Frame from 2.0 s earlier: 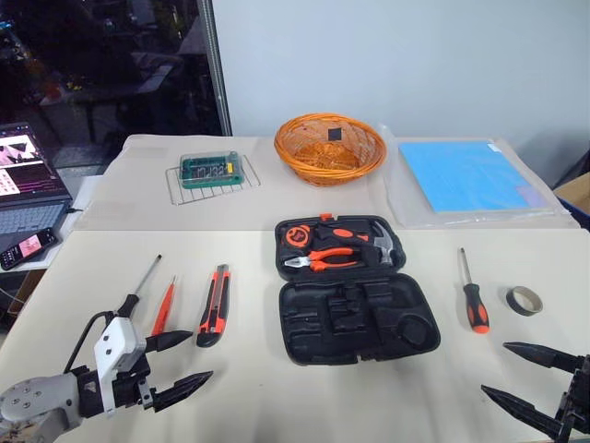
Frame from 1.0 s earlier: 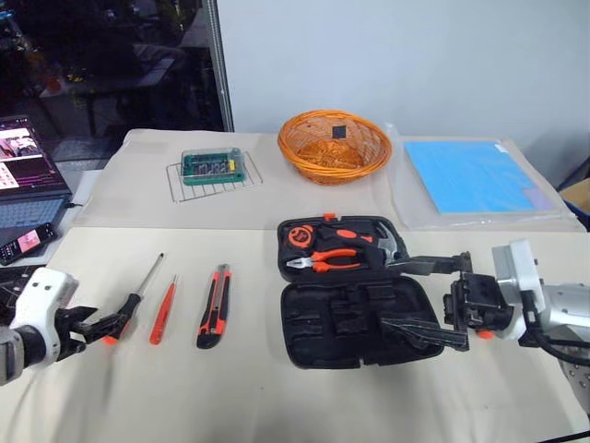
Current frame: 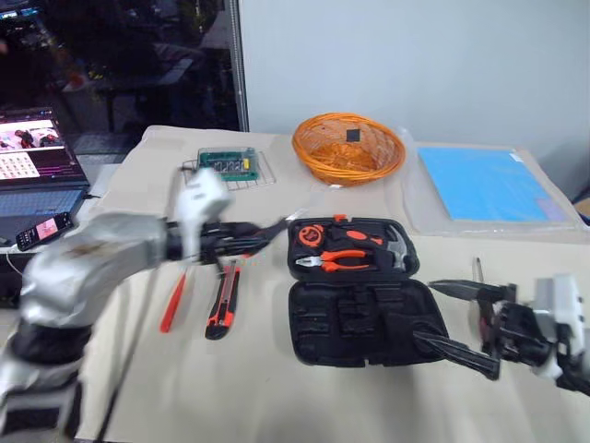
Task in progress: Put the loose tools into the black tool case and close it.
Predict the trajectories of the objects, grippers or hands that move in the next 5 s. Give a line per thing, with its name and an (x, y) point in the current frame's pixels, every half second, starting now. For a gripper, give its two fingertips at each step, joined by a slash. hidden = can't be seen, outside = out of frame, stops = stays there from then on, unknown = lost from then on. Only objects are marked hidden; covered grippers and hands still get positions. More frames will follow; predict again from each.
black and orange flathead screwdriver: (272, 231) (322, 280) (333, 291) (335, 286) (337, 286) (336, 286) stops
black and orange Phillips screwdriver: (484, 301) (473, 294) (474, 293) (477, 294) (479, 296) (479, 295) (478, 293) (483, 291) (387, 272) (379, 283) (371, 295)
orange voltage tester pen: (174, 301) hidden hidden hidden (174, 302) hidden hidden hidden (162, 307) stops
black tool case: (362, 293) (352, 290) (353, 291) (354, 286) stops
left gripper: (262, 227)/(267, 241) (316, 277)/(315, 285) (326, 288)/(324, 295) (332, 279)/(333, 286) (335, 281)/(336, 287) (341, 271)/(343, 290) (350, 253)/(355, 294) (360, 274)/(360, 280) (264, 269)/(267, 308) (263, 274)/(266, 313) (261, 279)/(265, 317)
right gripper: (428, 283)/(413, 333) (476, 294)/(457, 342) (481, 283)/(462, 332) (474, 284)/(457, 333) (471, 283)/(450, 328) (473, 284)/(451, 316) (472, 289)/(454, 305) (489, 295)/(481, 306) (402, 270)/(398, 285) (394, 268)/(391, 282) (385, 267)/(384, 278)

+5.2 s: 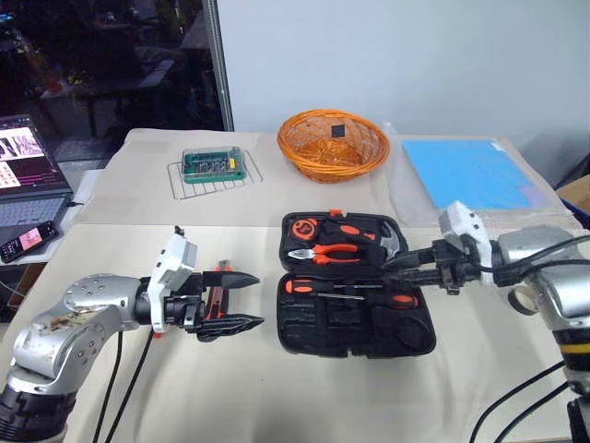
orange voltage tester pen: (166, 305) (166, 305) (166, 305) (166, 305) (170, 305) (174, 306) (175, 304) (176, 299) (226, 285) (325, 307) (326, 307)
left gripper: (261, 281)/(265, 319) (226, 285)/(239, 314) (184, 293)/(208, 309) (142, 301)/(176, 304) (158, 308)/(189, 312) (157, 307)/(189, 309) (159, 304)/(184, 305) (170, 304)/(183, 305) (220, 291)/(228, 295) (314, 302)/(315, 313) (314, 300)/(315, 312)
right gripper: (382, 266)/(382, 277) (367, 270)/(368, 288) (367, 272)/(366, 306) (367, 273)/(363, 324) (362, 276)/(358, 325) (361, 275)/(356, 325) (362, 274)/(358, 325) (364, 275)/(362, 328) (382, 281)/(377, 336) (420, 294)/(408, 350) (441, 292)/(432, 345)

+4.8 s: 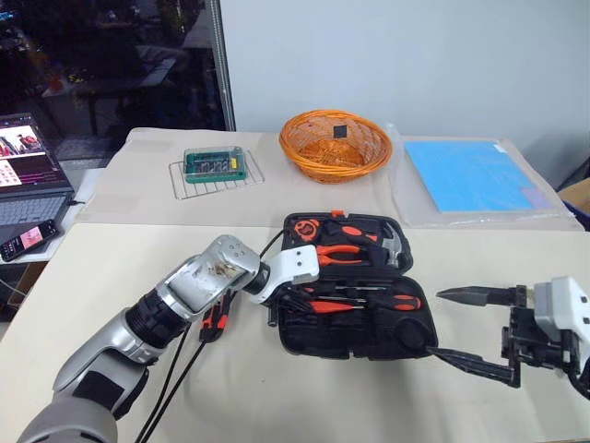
left gripper: (313, 299)/(314, 311) (315, 301)/(316, 313) (337, 287)/(331, 300) (339, 284)/(337, 290) (329, 296)/(328, 302) (329, 281)/(325, 287) (323, 295)/(321, 300) (319, 298)/(317, 303) stops
right gripper: (435, 294)/(425, 348) (451, 288)/(443, 341) (452, 283)/(443, 337) (448, 287)/(441, 341) (446, 291)/(439, 345) (446, 291)/(438, 345) (445, 287)/(435, 341) (444, 290)/(434, 343) stops

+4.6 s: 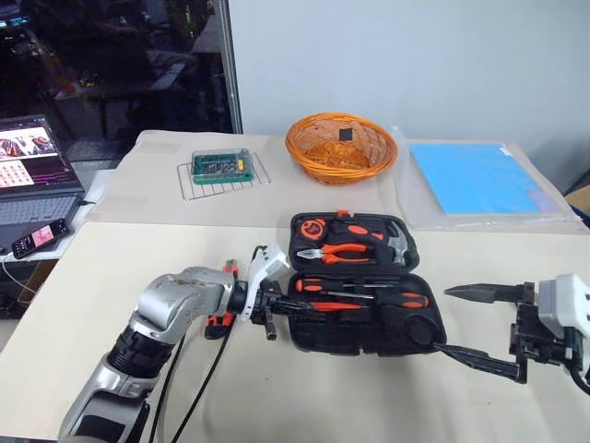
orange and black utility knife: (224, 299) (224, 299) (223, 299) (219, 300) (224, 298) (261, 287) (327, 302) (349, 322) (345, 330) stops
left gripper: (313, 305)/(312, 309) (321, 298)/(319, 302) (319, 283)/(320, 288) (277, 233)/(290, 241) (210, 305)/(242, 314) (247, 291)/(258, 308) (307, 293)/(309, 319) (328, 307)/(328, 335) (325, 317)/(326, 344) (329, 323)/(328, 343) (332, 330)/(331, 341)
right gripper: (443, 292)/(433, 345) (443, 293)/(432, 347) (441, 293)/(430, 347) (435, 288)/(424, 341) (429, 274)/(420, 325) (441, 278)/(432, 330) (469, 271)/(461, 324) (481, 268)/(475, 321) (478, 271)/(474, 324) (477, 277)/(473, 331) (476, 283)/(473, 337)

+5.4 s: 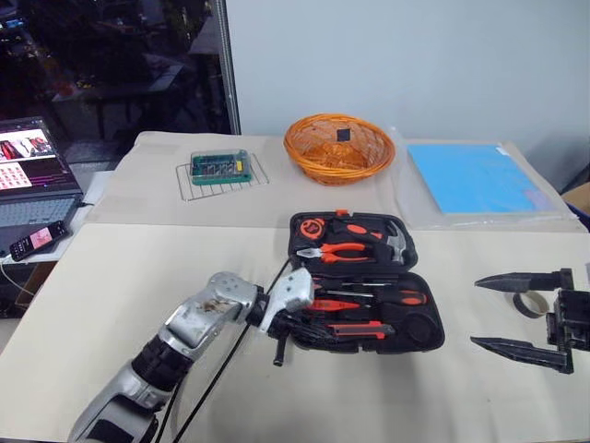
roll of black tape: (531, 304) (535, 306) (529, 302) (524, 299) (520, 297) (495, 278) (410, 328) (422, 328) (422, 333) (417, 336) (415, 335)
left gripper: (337, 332)/(336, 340) (328, 289)/(328, 298) (322, 267)/(324, 310) (323, 256)/(326, 307) (324, 256)/(328, 308) (312, 265)/(315, 316) (286, 276)/(286, 324) (286, 273)/(286, 320) (285, 265)/(290, 307) (290, 248)/(293, 276) (296, 224)/(291, 234)
right gripper: (474, 283)/(470, 338) (505, 298)/(493, 349) (534, 297)/(515, 319) (527, 281)/(513, 304) (515, 291)/(509, 304) (493, 277)/(484, 286) (413, 328)/(402, 339) (426, 328)/(414, 340) (416, 315)/(399, 347) (409, 289)/(402, 319) (402, 246)/(411, 256)

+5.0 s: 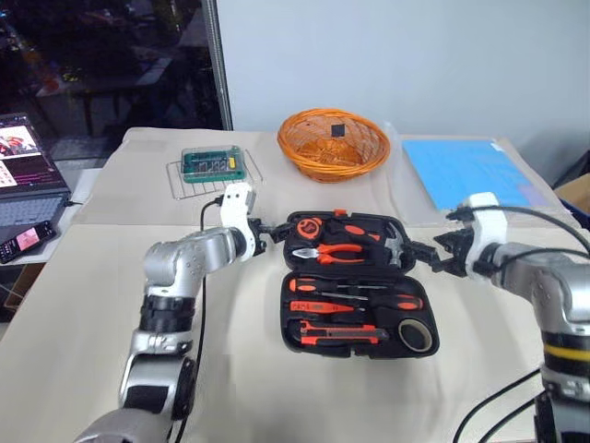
black and orange flathead screwdriver: (338, 286) (330, 279) (318, 269) (317, 278) hidden hidden hidden hidden hidden hidden hidden
black and orange Phillips screwdriver: (372, 299) (364, 290) (351, 280) (352, 290) hidden hidden hidden hidden hidden hidden hidden
orange voltage tester pen: (325, 307) (319, 299) (307, 288) (306, 298) hidden hidden hidden hidden hidden hidden hidden
orange and black utility knife: (338, 334) (330, 324) (318, 312) (317, 323) hidden hidden hidden hidden hidden hidden hidden
roll of black tape: (415, 335) (405, 324) (390, 310) (392, 322) hidden hidden hidden hidden hidden hidden hidden
black tool case: (355, 285) (347, 277) (335, 269) (338, 287) (336, 302) (322, 280) (313, 262) stops
left gripper: (296, 224)/(291, 234) (288, 227)/(285, 238) (273, 228)/(273, 242) (264, 251)/(266, 267) (248, 288)/(254, 311) (276, 291)/(278, 304) (301, 286)/(300, 292) (299, 291)/(299, 299) (297, 296)/(299, 307) (295, 300)/(299, 313) (291, 300)/(295, 313)
right gripper: (402, 246)/(411, 256) (401, 240)/(404, 246) (393, 235)/(395, 242) (406, 256)/(410, 264) (429, 288)/(422, 297) (392, 274)/(388, 280) (363, 262)/(362, 267) (360, 269)/(355, 275) (357, 275)/(348, 284) (356, 281)/(344, 291) (350, 274)/(338, 285)

